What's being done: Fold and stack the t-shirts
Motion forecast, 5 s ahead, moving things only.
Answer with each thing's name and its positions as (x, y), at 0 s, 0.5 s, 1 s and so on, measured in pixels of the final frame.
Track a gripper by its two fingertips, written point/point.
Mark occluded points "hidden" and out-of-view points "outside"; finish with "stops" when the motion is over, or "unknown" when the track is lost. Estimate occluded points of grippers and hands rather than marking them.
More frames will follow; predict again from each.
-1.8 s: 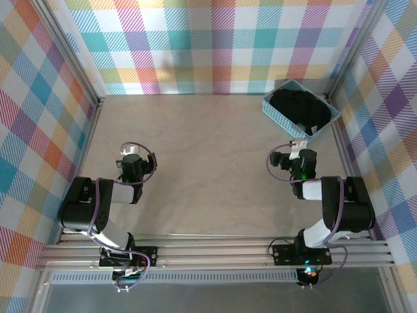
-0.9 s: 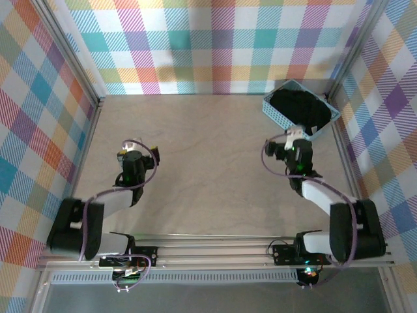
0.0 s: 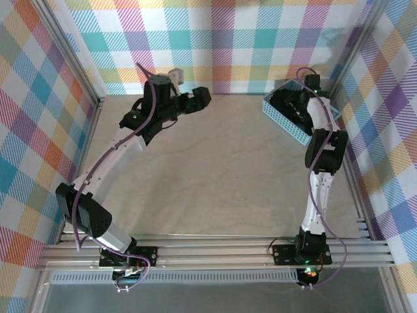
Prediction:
black t-shirt: (300, 110) (295, 104) (260, 79) (213, 117) (196, 151) (196, 151) (203, 145) (201, 139) (195, 140) (196, 144) (200, 142)
robot's left gripper: (188, 99)/(208, 94) (193, 110)/(215, 109) (179, 115)/(202, 112) (138, 126)/(163, 117) (176, 149)/(199, 151) (204, 161)/(220, 171) (228, 137)/(229, 137) (201, 77)/(202, 77) (180, 112)/(181, 112) stops
robot's right gripper: (289, 104)/(300, 116) (293, 109)/(293, 110) (277, 40)/(278, 40) (200, 110)/(204, 110) (231, 128)/(242, 133) (254, 121)/(263, 129) (260, 126)/(269, 134) (259, 127)/(269, 135) (234, 131)/(240, 146) (222, 137)/(225, 147) (232, 128)/(233, 128)

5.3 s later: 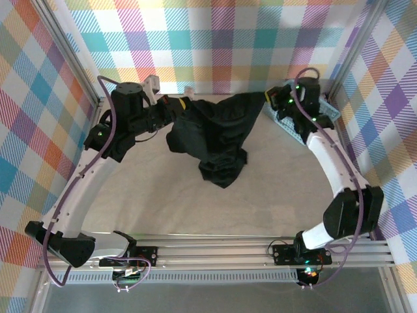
black t-shirt: (216, 132) (249, 105) (237, 118) (213, 140) (199, 153) (198, 153) (199, 155) (207, 160) (197, 151) stops
robot's left gripper: (182, 104)/(182, 104) (192, 79)/(192, 79) (159, 105)/(159, 105) (129, 146)/(136, 136) (163, 167)/(175, 162) (168, 177)/(177, 174) (168, 179)/(174, 176) (165, 178)/(171, 175) (152, 166)/(159, 163) (154, 165)/(161, 160) (161, 162)/(169, 156)
robot's right gripper: (267, 93)/(267, 93) (326, 43)/(326, 44) (265, 54)/(265, 54) (220, 94)/(227, 101) (243, 148)/(252, 156) (247, 166)/(251, 170) (257, 158)/(257, 158) (249, 136)/(249, 136) (235, 132)/(243, 137) (250, 175)/(253, 178) (245, 171)/(249, 175)

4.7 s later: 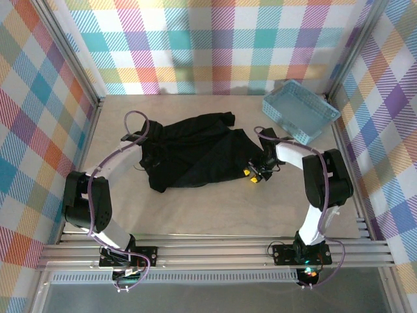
black t-shirt: (197, 151) (197, 151) (198, 151) (208, 155) (208, 155) (208, 155) (208, 155) (208, 155) (203, 151) (204, 129) (182, 116)
robot's left gripper: (155, 165)/(162, 160) (172, 158)/(180, 153) (173, 159)/(181, 153) (180, 163)/(189, 160) (189, 165)/(197, 163) (191, 164)/(199, 162) (192, 164)/(198, 163) (194, 164)/(196, 164) (183, 158)/(183, 157) (135, 98)/(135, 98) (57, 57)/(57, 56)
robot's right gripper: (247, 174)/(251, 178) (244, 171)/(248, 175) (251, 169)/(252, 169) (270, 185)/(270, 186) (269, 185)/(269, 185) (268, 185)/(269, 185) (268, 184)/(268, 184) (268, 184)/(268, 184) (267, 177)/(267, 177) (268, 95)/(268, 96) (297, 59)/(298, 59)

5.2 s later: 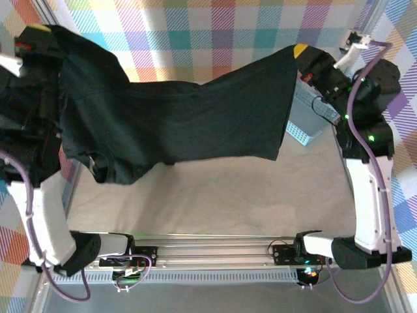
black t-shirt: (168, 112) (189, 123) (169, 50) (170, 67) (175, 99) (180, 131) (187, 141) (193, 147) stops
robot's left gripper: (42, 27)/(42, 26) (103, 39)/(103, 38) outside (125, 153)/(127, 141) (129, 147)/(130, 143) (136, 161)/(137, 159) (149, 180)/(150, 177) (155, 182)/(158, 177) (143, 200)/(151, 192) (152, 230)/(159, 222) (147, 219)/(147, 219)
robot's right gripper: (297, 47)/(298, 47) (255, 34)/(255, 34) (295, 9)/(295, 9) (267, 135)/(271, 142) (251, 138)/(254, 141) (234, 156)/(238, 159) (245, 161)/(250, 164) (254, 159)/(259, 162) (259, 159)/(267, 163) (263, 171)/(271, 176) (278, 174)/(285, 180)

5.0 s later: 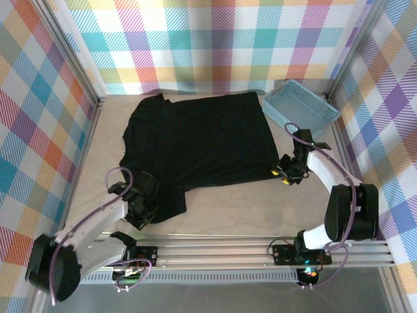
robot's left gripper: (149, 220)/(149, 220) (143, 222)/(143, 222) (143, 222)/(143, 221) (140, 225)/(140, 225) (146, 205)/(146, 205) (148, 152)/(148, 152) (142, 137)/(142, 137) (138, 138)/(138, 138) (138, 136)/(138, 136) (138, 136)/(138, 136) (142, 137)/(148, 130)
robot's right gripper: (276, 173)/(283, 179) (279, 176)/(284, 182) (277, 179)/(280, 183) (277, 185)/(277, 185) (277, 193)/(277, 193) (274, 164)/(274, 165) (273, 155)/(273, 155) (275, 155)/(275, 155) (275, 156)/(275, 156) (273, 153)/(274, 153) (271, 146)/(275, 150)

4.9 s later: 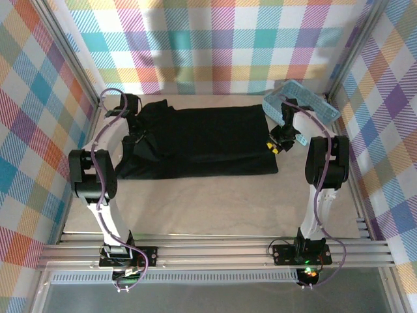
black t-shirt: (195, 142) (195, 142) (195, 142) (195, 161) stops
robot's left gripper: (143, 135)/(145, 133) (131, 155)/(136, 150) (129, 168)/(131, 165) (126, 193)/(128, 190) (137, 182)/(145, 170) (157, 181)/(163, 172) (173, 159)/(173, 159) (165, 151)/(172, 143) (148, 150)/(151, 147) (149, 155)/(153, 150) (152, 154)/(154, 149)
robot's right gripper: (271, 148)/(274, 151) (268, 157)/(272, 161) (264, 168)/(267, 170) (270, 185)/(274, 188) (263, 166)/(270, 172) (255, 162)/(263, 168) (255, 163)/(263, 168) (255, 163)/(263, 168) (239, 163)/(246, 167) (234, 159)/(240, 163) (234, 159)/(240, 163)

